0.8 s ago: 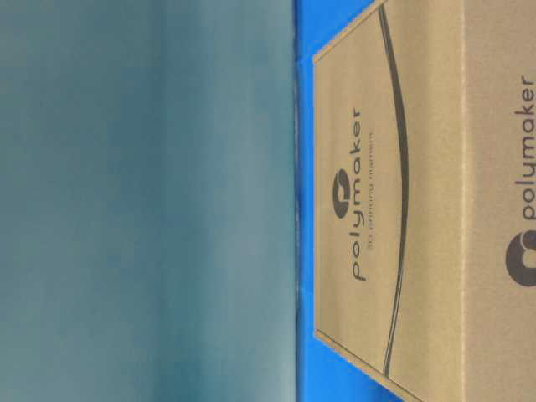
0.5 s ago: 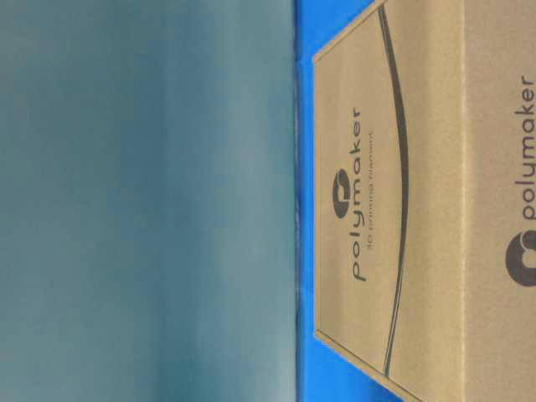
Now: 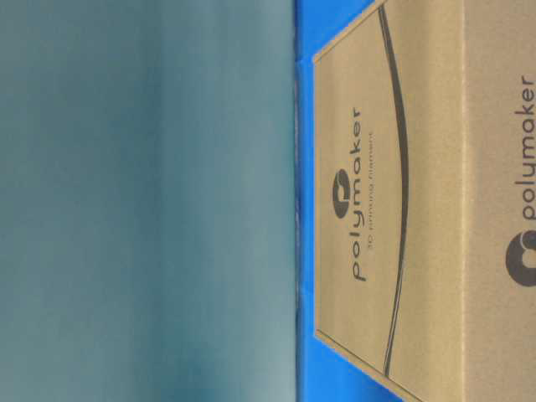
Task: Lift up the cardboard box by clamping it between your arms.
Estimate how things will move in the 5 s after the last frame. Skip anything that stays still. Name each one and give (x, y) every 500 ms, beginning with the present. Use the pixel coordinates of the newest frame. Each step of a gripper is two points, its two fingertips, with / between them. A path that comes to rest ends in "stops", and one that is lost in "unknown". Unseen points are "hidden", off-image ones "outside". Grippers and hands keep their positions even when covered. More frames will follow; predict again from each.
brown Polymaker cardboard box: (437, 199) (437, 199) (437, 199) (437, 199) (437, 200) (438, 200) (438, 201) (346, 193) (147, 186) (54, 180) (10, 178)
left gripper: outside outside outside (385, 399)/(406, 400) (387, 392)/(407, 400) (389, 381)/(409, 398) (392, 370)/(410, 395) (281, 362)/(293, 392) (105, 356)/(113, 387) outside outside
right gripper: outside outside outside outside outside outside (394, 22)/(409, 0) (289, 3)/(301, 0) outside outside outside

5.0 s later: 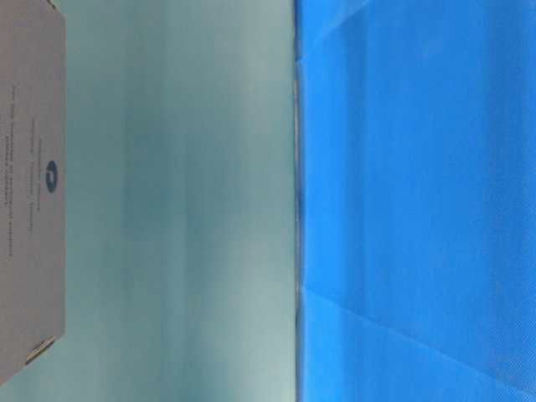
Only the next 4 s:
brown Polymaker cardboard box: (10, 178) (47, 176) (120, 177) (322, 187) (414, 192) (440, 195) (440, 197) (434, 197) (412, 200)
left gripper: outside outside outside (261, 353)/(272, 382) (343, 361)/(359, 390) (378, 366)/(397, 396) (382, 365)/(402, 396) (376, 360)/(398, 391) (343, 362)/(361, 393)
right gripper: outside outside outside (263, 4)/(275, 0) (343, 17)/(358, 0) (380, 21)/(396, 0) (384, 23)/(401, 0) (380, 27)/(396, 3) (336, 32)/(352, 7)

